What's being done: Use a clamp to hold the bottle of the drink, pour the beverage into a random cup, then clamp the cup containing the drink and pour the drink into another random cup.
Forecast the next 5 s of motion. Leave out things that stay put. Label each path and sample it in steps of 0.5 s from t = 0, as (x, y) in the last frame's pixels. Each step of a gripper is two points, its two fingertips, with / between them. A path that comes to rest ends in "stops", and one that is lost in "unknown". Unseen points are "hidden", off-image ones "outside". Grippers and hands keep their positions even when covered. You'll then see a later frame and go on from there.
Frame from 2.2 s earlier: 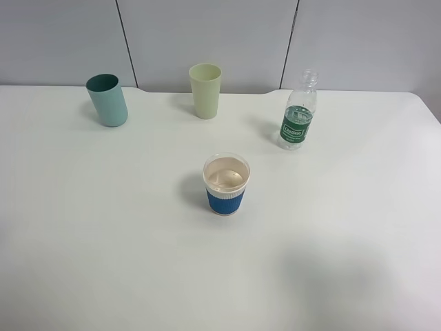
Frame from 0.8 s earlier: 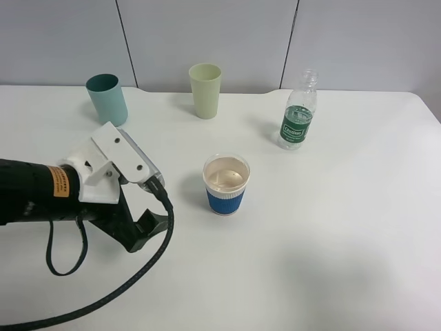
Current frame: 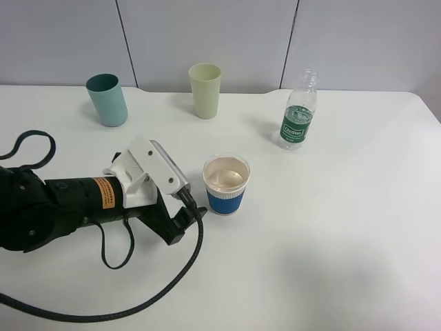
clear cup with blue sleeve: (226, 183) (226, 183) (226, 183) (226, 183) (227, 184) (231, 184) (226, 166) (207, 133) (186, 101) (171, 76) (156, 52)
black two-finger gripper: (207, 209)/(173, 163) (224, 214)/(189, 168) (233, 216)/(198, 173) (249, 209)/(214, 169) (256, 205)/(223, 169) (251, 200)/(226, 172) (247, 181)/(222, 155) (229, 144)/(204, 123) (209, 108)/(182, 91) (194, 80)/(166, 67) (178, 53)/(150, 43)

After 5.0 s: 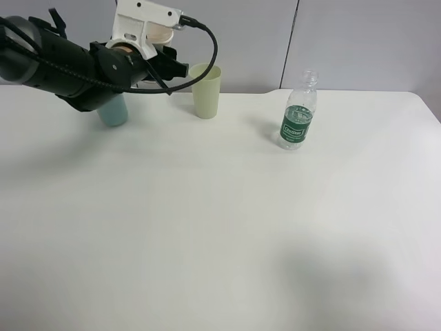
clear cup with blue sleeve: (155, 50) (161, 52) (166, 54) (169, 52) (172, 50) (173, 47) (171, 43) (170, 41) (169, 41) (168, 41) (169, 37)
black two-finger gripper: (176, 50)/(149, 41) (182, 57)/(157, 41) (187, 62)/(164, 39) (190, 64)/(165, 33) (192, 66)/(165, 28) (192, 66)/(165, 23) (189, 64)/(163, 18) (187, 63)/(162, 15) (184, 64)/(163, 15) (181, 64)/(166, 15) (177, 60)/(171, 11)

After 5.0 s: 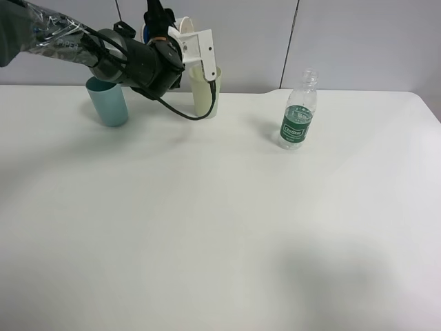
clear cup with blue sleeve: (169, 38) (173, 31) (177, 25) (184, 17) (185, 8) (162, 12) (145, 37) (123, 78) (113, 93) (132, 107) (158, 132)
black two-finger gripper: (177, 60)/(170, 12) (176, 54)/(178, 9) (176, 49)/(185, 6) (178, 40)/(196, 3) (181, 30)/(194, 0) (173, 37)/(162, 0) (167, 57)/(138, 20) (150, 93)/(114, 63) (145, 106)/(105, 82) (166, 120)/(126, 96) (187, 146)/(154, 120)

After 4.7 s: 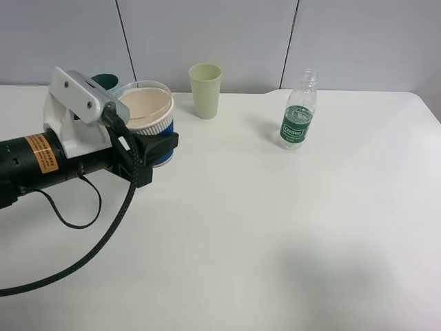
clear cup with blue sleeve: (147, 123) (167, 139) (182, 157) (185, 169) (181, 174) stops
black two-finger gripper: (178, 138)/(143, 112) (194, 153)/(163, 127) (205, 170)/(177, 144) (208, 184)/(177, 152) (209, 191)/(169, 152) (189, 153)/(142, 113) (157, 106)/(102, 69) (102, 78)/(37, 41) outside outside outside

